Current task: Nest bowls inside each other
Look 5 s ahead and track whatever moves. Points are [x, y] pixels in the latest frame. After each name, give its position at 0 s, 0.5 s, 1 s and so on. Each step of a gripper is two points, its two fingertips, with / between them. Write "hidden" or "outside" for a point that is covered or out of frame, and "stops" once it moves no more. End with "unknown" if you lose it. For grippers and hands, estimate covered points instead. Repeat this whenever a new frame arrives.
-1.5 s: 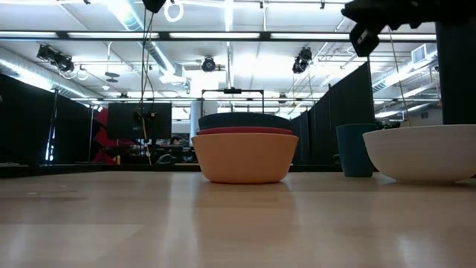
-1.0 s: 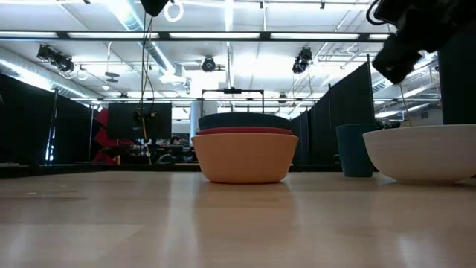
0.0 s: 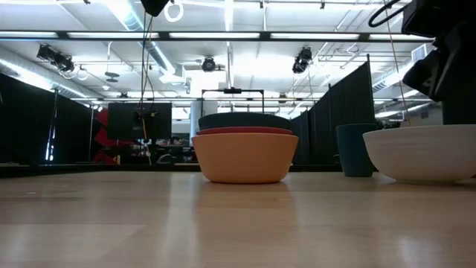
white bowl: [427, 153] [427, 153] [427, 153] [427, 153] [427, 153] [427, 153] [427, 153] [425, 153] [413, 136] [372, 96] [317, 54]
robot's right gripper: [434, 94]/[431, 96] [433, 86]/[415, 99] [451, 106]/[429, 119] [461, 121]/[438, 132] [441, 111]/[423, 123] [431, 110]/[421, 117] [451, 137]/[433, 145] [458, 166]/[446, 167] [446, 151]/[445, 151] [384, 83]/[384, 83] [316, 56]/[316, 56]

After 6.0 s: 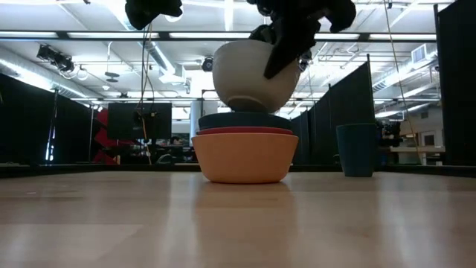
white bowl: [256, 76] [254, 91] [251, 106] [249, 109] [249, 107] [249, 105] [250, 103] [251, 101] [252, 99] [252, 100] [249, 113]
robot's right gripper: [268, 78]/[268, 78] [265, 112]/[265, 112] [265, 115]/[265, 115] [267, 114]/[265, 114] [268, 111]/[258, 111] [256, 83]/[246, 85] [263, 87]/[256, 88] [265, 89]/[263, 90] [270, 91]/[269, 91] [270, 89]/[270, 89] [269, 106]/[269, 106]

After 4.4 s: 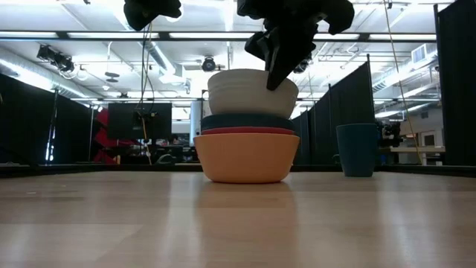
white bowl: [253, 97] [249, 112] [248, 114] stops
robot's right gripper: [271, 89]/[271, 89] [269, 102]/[269, 102] [268, 107]/[267, 108] [270, 107]/[263, 108] [271, 107]/[262, 108] [266, 89]/[258, 91] [267, 83]/[265, 84] [268, 83]/[268, 83] [269, 83]/[269, 83] [266, 93]/[266, 93] [269, 98]/[269, 98]

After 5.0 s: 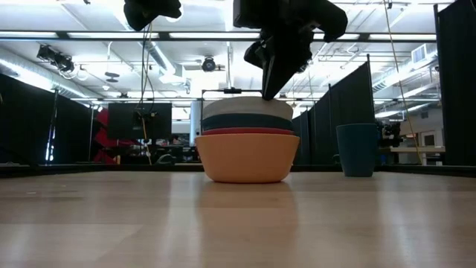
robot's right gripper: [269, 98]/[269, 98] [258, 75]/[258, 75] [257, 22]/[257, 22] [285, 33]/[285, 33] outside outside outside outside outside outside outside

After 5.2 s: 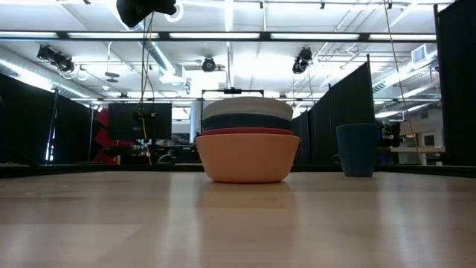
small pink bowl: hidden hidden [472, 80] [427, 78] [352, 73] [277, 68] [262, 79] [260, 93] [259, 107] hidden hidden
robot's right gripper: outside outside outside [352, 48]/[352, 48] [292, 31]/[292, 31] [270, 76]/[270, 76] [262, 101]/[262, 101] [267, 111]/[267, 111] [265, 111]/[265, 112] [264, 110]/[265, 113] [288, 109]/[288, 112]

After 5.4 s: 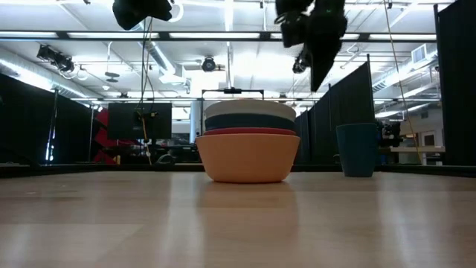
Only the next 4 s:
teal cup: [357, 150] [357, 150] [357, 150] [357, 150] [357, 150] [361, 150] [369, 149] [352, 112] [368, 109]
robot's left gripper: [170, 18]/[170, 12] [163, 47]/[162, 43] [166, 43]/[165, 39] [169, 40]/[169, 35] [169, 39]/[169, 34] [169, 39]/[169, 34] [169, 39]/[169, 34] [169, 39]/[169, 34] [174, 35]/[174, 30]
robot's right gripper: [316, 87]/[315, 91] [334, 76]/[332, 83] [376, 98]/[373, 102] [369, 104]/[365, 102] [366, 114]/[364, 113] [371, 136]/[369, 134] [368, 135]/[368, 135] [358, 95]/[358, 95] [377, 96]/[377, 96]

